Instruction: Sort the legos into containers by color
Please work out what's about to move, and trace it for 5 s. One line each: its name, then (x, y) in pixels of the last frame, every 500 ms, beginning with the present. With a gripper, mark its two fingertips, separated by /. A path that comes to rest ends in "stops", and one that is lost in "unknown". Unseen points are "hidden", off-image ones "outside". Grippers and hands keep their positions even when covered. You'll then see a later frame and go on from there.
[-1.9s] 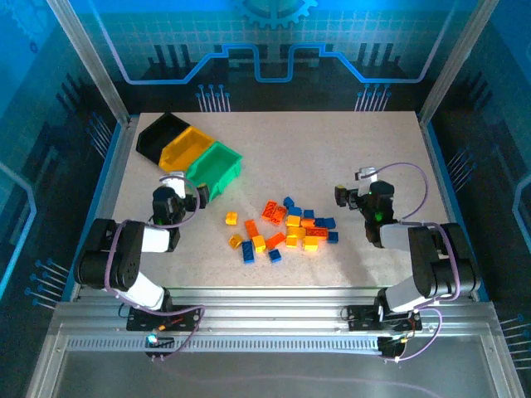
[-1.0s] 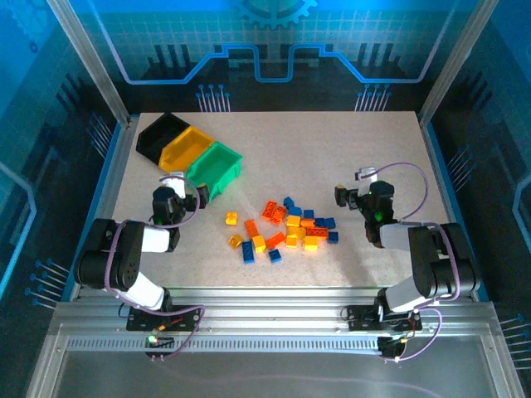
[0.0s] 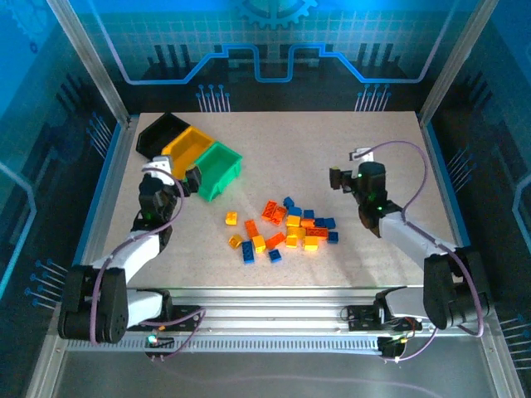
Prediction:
joined black, yellow and green bins: (188, 154) (188, 154) (188, 154) (191, 155) (201, 154) (233, 150) (265, 153) (271, 171) stops
robot's left gripper: (163, 168)/(191, 165) (149, 192)/(159, 170) (158, 188)/(169, 165) (164, 193)/(176, 170) (166, 190)/(178, 166) (177, 191)/(191, 168) (189, 194)/(206, 174) (192, 196)/(209, 176) (194, 198)/(211, 178) (195, 199)/(212, 179) (197, 200)/(214, 181)
robot's right gripper: (338, 168)/(368, 165) (317, 170)/(343, 180) (232, 176)/(255, 188) (217, 172)/(233, 183) (237, 175)/(240, 176) (279, 158)/(282, 159) (320, 157)/(323, 158) (320, 173)/(323, 174) stops

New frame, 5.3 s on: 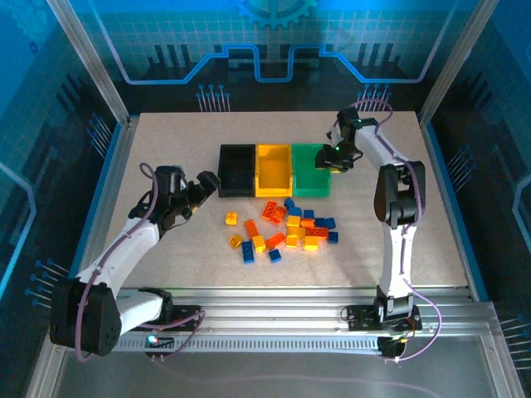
small yellow lego brick: (310, 243) (310, 243) (310, 243) (310, 243) (311, 245) hidden (313, 165) (312, 181) stops
robot's left gripper: (198, 200)/(216, 181) (207, 198)/(227, 182) (209, 216)/(229, 202) (209, 218)/(229, 204) (208, 219)/(229, 205) (206, 224)/(226, 208) (204, 228)/(224, 213) (209, 223)/(230, 209) (236, 231)/(256, 228) (242, 255)/(262, 257) (238, 253)/(257, 255)
robot's right gripper: (318, 168)/(329, 171) (321, 162)/(340, 167) (310, 239)/(333, 239) (300, 241)/(322, 241) (304, 241)/(315, 241) (306, 183)/(318, 184) (307, 161)/(320, 165) (306, 161)/(323, 166) (302, 199)/(321, 201) (309, 209)/(328, 210) (314, 204)/(333, 206)

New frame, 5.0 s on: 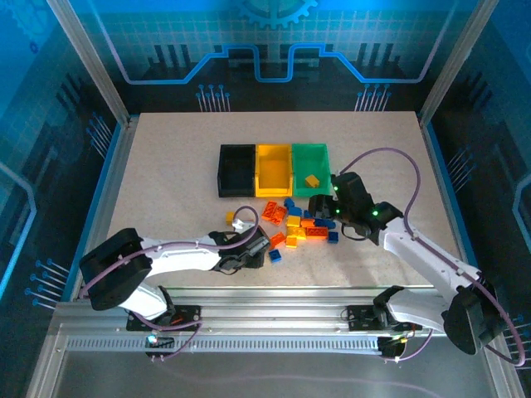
long orange lego brick: (317, 233) (317, 233) (317, 233) (317, 233) (317, 233) (315, 238) (310, 246) (309, 247) (307, 251) hidden hidden
robot's left gripper: (238, 253)/(257, 255) (241, 254)/(249, 255) (252, 212)/(261, 211) (274, 174)/(284, 173) (273, 175)/(301, 171) (252, 208)/(278, 205) (230, 214)/(256, 210) (217, 220)/(243, 214) (215, 222)/(240, 215) (213, 226)/(239, 219) (209, 236)/(233, 227)
robot's right gripper: (314, 204)/(333, 206) (315, 204)/(334, 206) (318, 204)/(337, 208) (322, 211)/(341, 215) (320, 217)/(338, 222) (304, 228)/(321, 230) (299, 250)/(317, 250) (297, 242)/(316, 233) (297, 252)/(311, 244) (292, 234)/(299, 230) (232, 175)/(240, 173)

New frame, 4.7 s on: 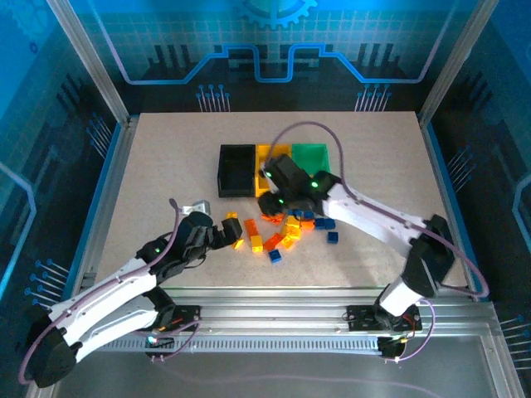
small yellow lego brick: (236, 241) (236, 241) (236, 241) (236, 241) (236, 241) hidden (240, 254) (240, 255) hidden hidden (310, 177)
robot's left gripper: (211, 232)/(236, 224) (208, 237)/(232, 227) (208, 238)/(232, 229) (219, 232)/(242, 228) (226, 238)/(245, 237) (233, 240)/(244, 240) (228, 240)/(249, 240) (233, 249)/(245, 250) (242, 239)/(251, 239) (299, 173)/(308, 174) (305, 165)/(323, 166)
robot's right gripper: (265, 205)/(273, 201) (230, 168)/(239, 167) (229, 163)/(247, 161) (275, 204)/(294, 202) (290, 211)/(310, 210) (296, 211)/(317, 211) (304, 211)/(325, 212) (306, 210)/(327, 212) (312, 209)/(333, 212) (323, 218)/(343, 222) (327, 220)/(348, 225)

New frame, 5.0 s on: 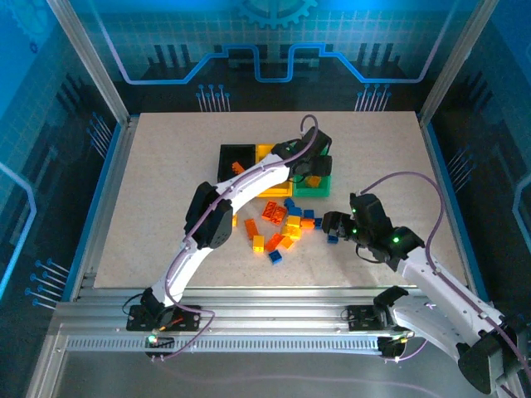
small blue lego brick: (333, 237) (333, 237) hidden hidden hidden hidden (282, 182) stops
small blue lego brick: hidden hidden hidden hidden hidden (329, 223) (329, 223) (329, 223) (329, 223) (331, 223) (341, 223)
robot's left gripper: (305, 164)/(324, 166) (291, 162)/(320, 162) (247, 217)/(273, 215) (233, 227)/(259, 223) (215, 235)/(241, 229) (209, 240)/(235, 233) stops
robot's right gripper: (327, 220)/(348, 225) (325, 222)/(345, 227) (325, 235)/(344, 239) (330, 235)/(339, 236) (288, 196)/(296, 195) (266, 172)/(274, 172) (264, 165)/(282, 165) (288, 194)/(309, 194) (334, 220)/(348, 224) (334, 222)/(346, 225) (337, 218)/(357, 224)

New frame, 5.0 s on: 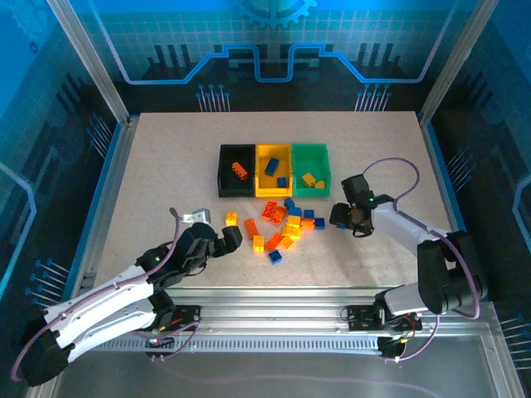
small blue lego brick: (341, 223) hidden hidden (271, 174) (273, 181) (273, 183) (273, 183) hidden hidden hidden hidden
small yellow lego brick: (258, 243) (258, 243) (258, 243) (258, 243) (258, 243) hidden hidden hidden hidden hidden (314, 161)
robot's left gripper: (211, 239)/(236, 232) (211, 239)/(236, 232) (210, 239)/(236, 232) (208, 242)/(234, 235) (212, 240)/(237, 234) (246, 238)/(268, 240) (251, 245)/(265, 247) (257, 242)/(266, 244) (305, 176)/(314, 177) (310, 171)/(327, 173) (296, 168)/(323, 169)
robot's right gripper: (337, 218)/(357, 224) (341, 222)/(350, 224) (296, 191)/(304, 190) (266, 170)/(276, 169) (266, 168)/(284, 167) (294, 201)/(313, 201) (305, 200)/(324, 202) (312, 202)/(331, 205) (328, 212)/(347, 217) (332, 213)/(351, 219) (332, 213)/(351, 219)

